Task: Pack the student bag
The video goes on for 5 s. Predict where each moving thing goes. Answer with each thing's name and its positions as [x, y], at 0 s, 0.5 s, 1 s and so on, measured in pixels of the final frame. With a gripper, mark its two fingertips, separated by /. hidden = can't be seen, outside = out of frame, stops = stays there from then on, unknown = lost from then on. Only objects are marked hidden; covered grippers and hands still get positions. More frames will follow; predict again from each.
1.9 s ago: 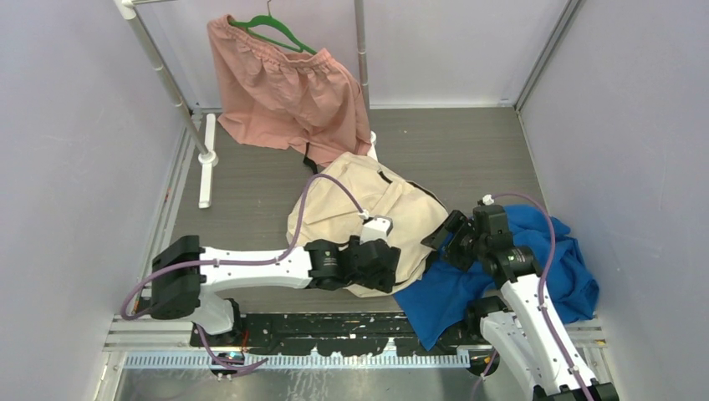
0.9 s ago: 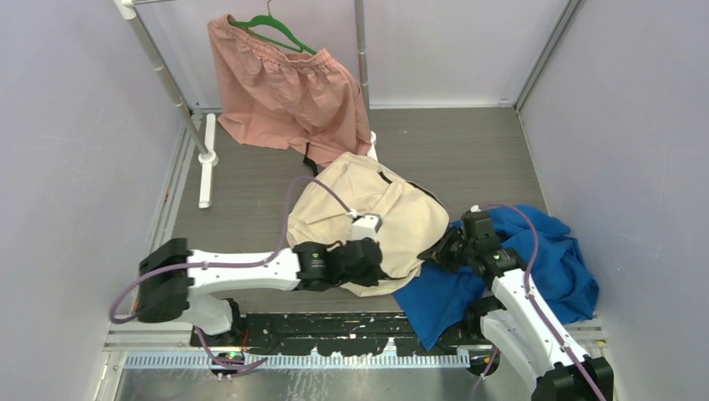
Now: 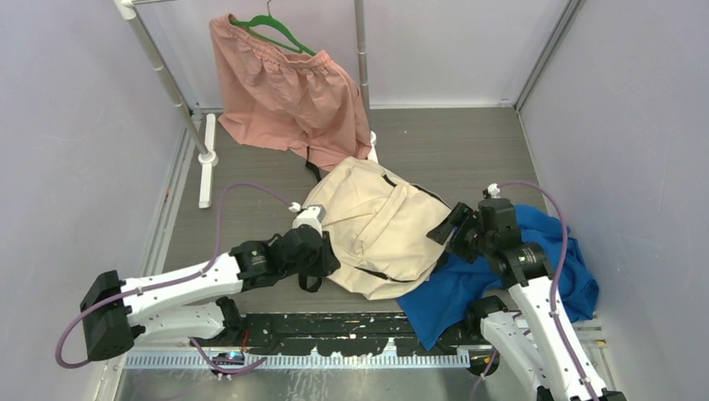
robot's left gripper: [333, 263]/[339, 264] [336, 262]/[352, 263] [315, 249]/[329, 247] [356, 257]/[372, 262] [343, 267]/[359, 270] [338, 271]/[353, 273] [343, 269]/[357, 270] [348, 275]/[361, 276] [345, 286]/[353, 286] stops
robot's right gripper: [429, 234]/[446, 246] [386, 269]/[391, 269] [392, 270]/[400, 271] [397, 261]/[410, 264] [363, 283]/[375, 284] [352, 300]/[358, 297] [366, 282]/[371, 279] [378, 272]/[385, 271] [373, 294]/[386, 288] [373, 300]/[378, 297] [381, 283]/[381, 283]

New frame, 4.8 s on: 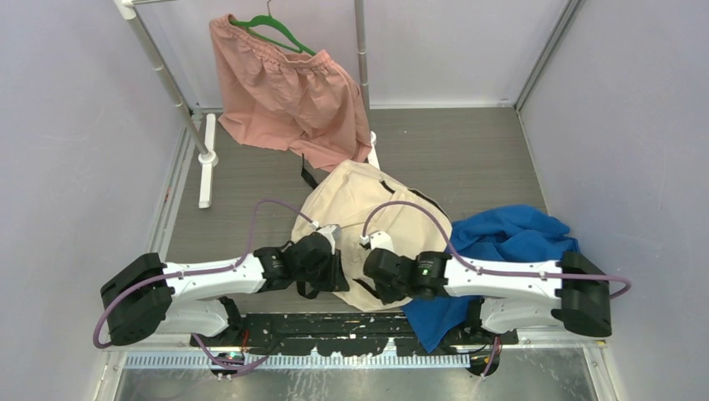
robot's left gripper: [346, 287]/[348, 288] [352, 285]/[356, 285] [366, 278]/[378, 282] [374, 277]/[381, 288] [377, 283]/[380, 293] [380, 286]/[380, 287] [367, 269]/[368, 270] [355, 266]/[355, 267] [357, 273]/[357, 273] [346, 268]/[347, 269] [334, 275]/[334, 275]
robot's right gripper: [380, 292]/[380, 292] [384, 282]/[384, 282] [385, 281]/[385, 281] [382, 282]/[383, 282] [383, 284]/[383, 284] [384, 284]/[384, 284] [411, 252]/[442, 255] [412, 249]/[441, 261] [401, 252]/[415, 260] [417, 261]/[417, 261] [429, 264]/[429, 265]

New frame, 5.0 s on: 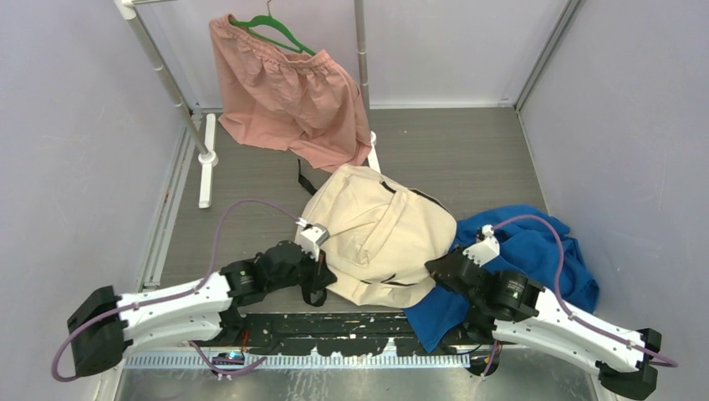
robot's left gripper: [336, 277]/[336, 278] [366, 266]/[376, 272] [384, 302]/[390, 304] [384, 289]/[392, 293] [384, 287]/[397, 293] [387, 292]/[388, 292] [376, 282]/[377, 282] [365, 283]/[365, 283] [372, 288]/[373, 288] [376, 291]/[377, 291] [368, 285]/[368, 285]
robot's right gripper: [429, 264]/[429, 264] [434, 238]/[453, 246] [400, 281]/[417, 284] [405, 278]/[420, 282] [428, 264]/[445, 272] [429, 273]/[443, 280] [426, 277]/[426, 277] [429, 272]/[429, 272] [421, 258]/[445, 270] [407, 283]/[419, 295] [410, 285]/[411, 286]

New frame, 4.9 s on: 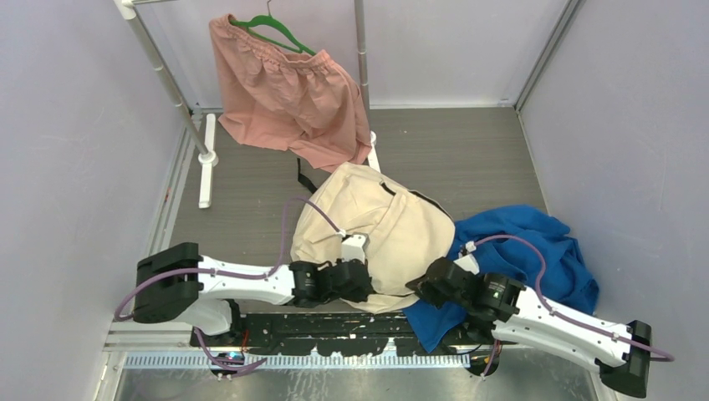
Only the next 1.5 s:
robot's left gripper: [370, 287]/[371, 287] [357, 275]/[357, 275] [334, 270]/[353, 276] [275, 215]/[310, 211]
robot's right gripper: [409, 285]/[410, 286] [414, 284]/[415, 285] [420, 250]/[446, 267] [457, 186]/[494, 200]

